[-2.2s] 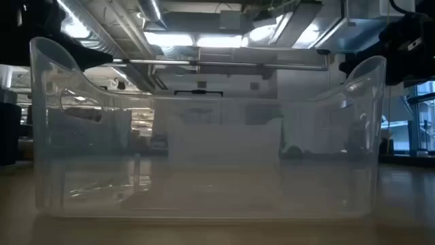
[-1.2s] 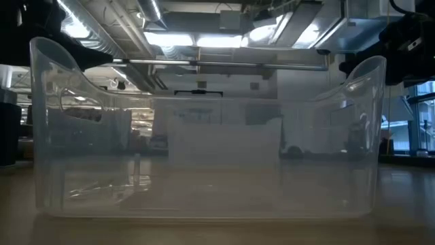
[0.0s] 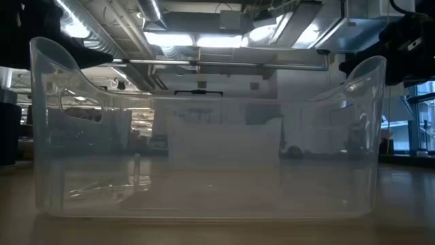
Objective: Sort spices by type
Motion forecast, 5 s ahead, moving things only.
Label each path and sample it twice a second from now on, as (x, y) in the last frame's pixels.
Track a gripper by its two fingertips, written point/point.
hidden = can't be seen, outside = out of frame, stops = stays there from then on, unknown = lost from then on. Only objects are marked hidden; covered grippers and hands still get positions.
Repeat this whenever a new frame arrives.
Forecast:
small glass jar of tan spice: (31, 144) (31, 144) (31, 144) (31, 144) (31, 144) (31, 144) (31, 144) (31, 144) (31, 144) (46, 136) (117, 93)
robot's left gripper: (113, 59)/(112, 59) (113, 32)/(113, 31) (123, 12)/(123, 11) (151, 8)/(151, 7) (137, 33)/(137, 31) (113, 66)/(115, 61) (80, 92)/(85, 94) (49, 120)/(52, 125) (29, 136)/(28, 142) (32, 134)/(29, 136) (112, 83)/(114, 79)

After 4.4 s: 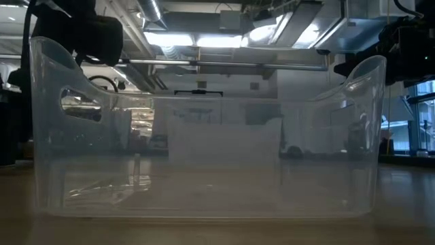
small glass jar of tan spice: (31, 144) (103, 101) (166, 86) (196, 118) (195, 143) (195, 145) stops
robot's left gripper: (27, 137)/(24, 140) (94, 95)/(95, 91) (165, 82)/(167, 79) (197, 115)/(198, 115) (192, 141)/(192, 144) (190, 138)/(190, 142) (172, 95)/(173, 94) (116, 64)/(112, 59) (41, 90)/(21, 87) (16, 104)/outside (9, 105)/outside

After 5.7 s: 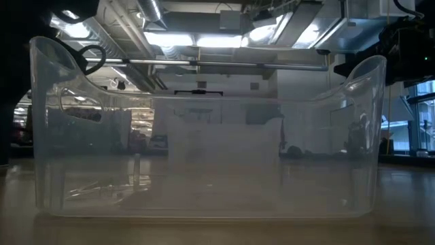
black spice container: (1, 135) (54, 97) (135, 69) (174, 74) (199, 88) (204, 112) (208, 128) (209, 135) (209, 135) (209, 136) hidden
robot's left gripper: outside (42, 103)/(35, 100) (139, 63)/(140, 60) (181, 65)/(185, 64) (201, 79)/(206, 79) (202, 97)/(207, 97) (209, 115)/(214, 115) (210, 127)/(215, 128) (208, 130)/(213, 132) (207, 120)/(215, 121) (209, 85)/(216, 85)

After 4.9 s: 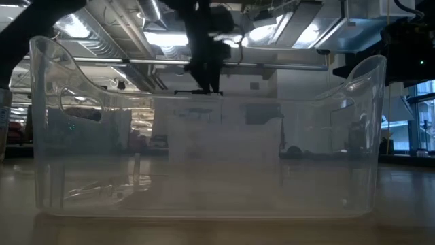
robot's left gripper: (210, 92)/(217, 91) (193, 58)/(199, 56) (132, 24)/(135, 17) (87, 30)/(88, 22) (89, 72)/(91, 70) (90, 96)/(93, 91) (120, 97)/(124, 90) (128, 92)/(132, 85) stops
robot's right gripper: (335, 70)/(335, 70) (336, 61)/(336, 61) (337, 54)/(337, 54) (340, 33)/(340, 33) (344, 13)/(343, 13) (374, 32)/(374, 33) outside outside outside outside outside

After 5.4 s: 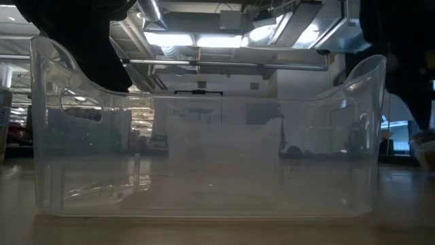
small glass jar of reddish-brown spice: (427, 151) (429, 153) (429, 153) (417, 146) (357, 109) (297, 82) (249, 97) (244, 127) (247, 147) stops
robot's right gripper: outside/(433, 123) outside/(434, 115) outside/(427, 132) outside/(426, 144) (391, 107)/(370, 104) (299, 65)/(291, 65) (249, 88)/(248, 86) (247, 126)/(246, 123) (244, 140)/(243, 136) (250, 106)/(247, 104) (278, 62)/(269, 65)

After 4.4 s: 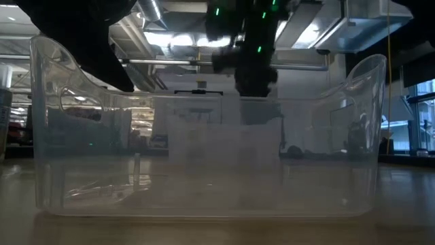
clear plastic bin with handles: (206, 146) (206, 146) (206, 146) (206, 146) (206, 146) (196, 146) stops
small glass jar of brown spice: hidden hidden hidden hidden hidden hidden hidden hidden hidden (84, 65) (161, 65)
robot's left gripper: (134, 91)/(133, 88) (133, 92)/(131, 89) (155, 75)/(142, 60) (54, 55)/outside outside outside outside outside outside (57, 74)/(23, 65) (166, 65)/(160, 61)
robot's right gripper: (246, 117)/(245, 115) (271, 64)/(264, 67) (317, 71)/(308, 70) (334, 76)/(332, 82) (320, 89)/(323, 98) (314, 102)/(318, 110) (314, 102)/(318, 109) (310, 99)/(316, 107) (315, 102)/(319, 110) (317, 106)/(318, 109) (348, 103)/(337, 101)

